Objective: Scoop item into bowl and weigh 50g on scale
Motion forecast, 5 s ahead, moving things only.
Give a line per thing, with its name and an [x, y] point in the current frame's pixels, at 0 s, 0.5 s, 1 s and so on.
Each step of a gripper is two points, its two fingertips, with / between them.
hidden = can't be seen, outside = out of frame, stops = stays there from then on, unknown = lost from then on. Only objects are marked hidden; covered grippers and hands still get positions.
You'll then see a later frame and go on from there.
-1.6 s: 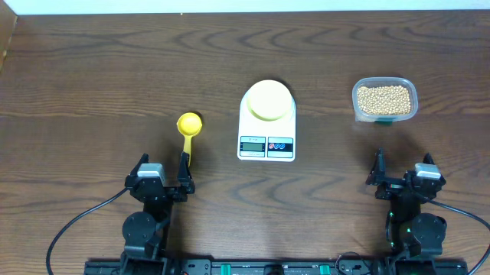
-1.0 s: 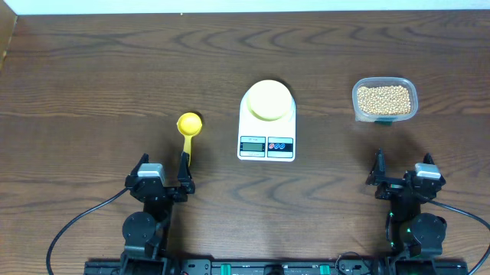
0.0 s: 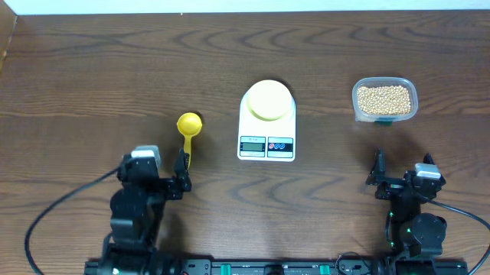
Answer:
robot's left gripper: [145, 152]/[182, 150] [148, 136]/[185, 134] [143, 125]/[178, 121] [143, 121]/[177, 116] [150, 123]/[182, 119] [154, 123]/[185, 120] [157, 126]/[187, 124] [158, 123]/[187, 121] [159, 128]/[189, 126] [159, 128]/[189, 126] [164, 128]/[184, 126]

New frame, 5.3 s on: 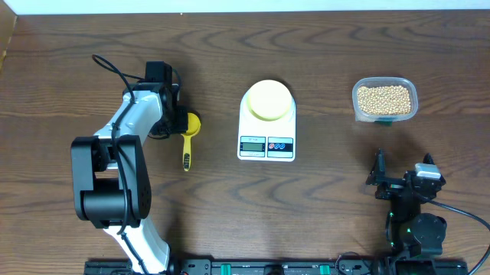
yellow measuring scoop: [188, 134] [186, 134] [187, 134] [187, 134] [186, 131] [182, 121] [179, 111] [180, 113] [181, 118] [189, 116] [196, 115]
robot's left gripper: [168, 127]/[180, 127] [171, 127]/[177, 127] [173, 127]/[175, 127] [173, 127]/[175, 127] [173, 129]/[175, 129] [165, 108]/[166, 108] [160, 103]/[161, 103] [160, 113]/[162, 112] [162, 123]/[163, 122] [174, 124]/[174, 122] [179, 125]/[180, 124]
robot's right gripper: [380, 150]/[423, 155] [380, 150]/[423, 155] [380, 150]/[423, 155] [380, 150]/[423, 155] [380, 150]/[423, 155] [380, 150]/[423, 155] [380, 150]/[423, 155] [380, 150]/[423, 155] [380, 150]/[423, 155] [380, 150]/[423, 155] [369, 147]/[408, 146]

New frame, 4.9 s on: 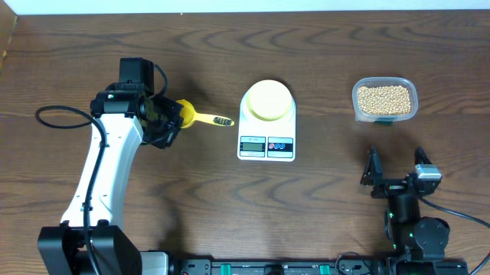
yellow measuring scoop: [194, 115] [200, 116] [205, 117] [211, 118] [219, 114] [238, 116] [258, 117] [274, 119] [279, 121] stops
robot's left gripper: [179, 125]/[180, 124] [180, 126]/[181, 125] [190, 128]/[190, 127] [196, 129]/[196, 128] [201, 128]/[202, 126] [222, 126]/[222, 124] [249, 125]/[250, 124] [261, 129]/[261, 127] [264, 131]/[265, 129] stops
robot's right gripper: [371, 148]/[412, 148] [363, 147]/[395, 143] [330, 123]/[352, 121] [319, 109]/[327, 112] [312, 111]/[320, 115] [280, 124]/[291, 126] [281, 123]/[292, 126] [284, 123]/[291, 125] [285, 123]/[290, 124] stops

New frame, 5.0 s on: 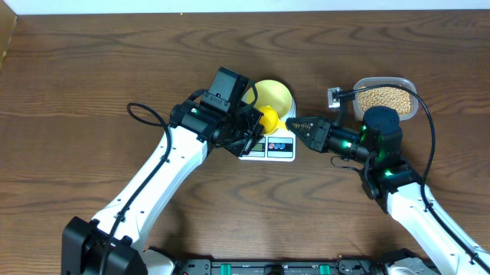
yellow measuring scoop: [278, 122] [278, 123] [279, 125] [289, 122] [303, 121] [325, 111] [345, 103] [354, 103] stops
robot's left gripper: [263, 133]/[264, 131] [263, 133]/[264, 131] [256, 146]/[272, 116] [244, 129]/[267, 106] [238, 125]/[268, 122] [215, 131]/[248, 128] [206, 133]/[238, 130] [205, 141]/[234, 141] [230, 147]/[233, 148] [225, 149]/[257, 163] [228, 135]/[261, 150]
robot's right gripper: [288, 122]/[289, 122] [288, 122]/[288, 122] [289, 122]/[289, 122] [300, 120]/[300, 120] [312, 118]/[312, 118] [332, 107]/[332, 107] [348, 102]/[348, 102] [360, 102]/[360, 102] stops

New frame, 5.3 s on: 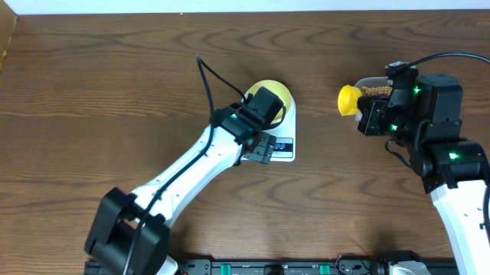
robot's left gripper: [230, 137]/[263, 149] [232, 138]/[265, 147] [236, 139]/[269, 149] [239, 136]/[271, 145] [240, 135]/[273, 145] stops

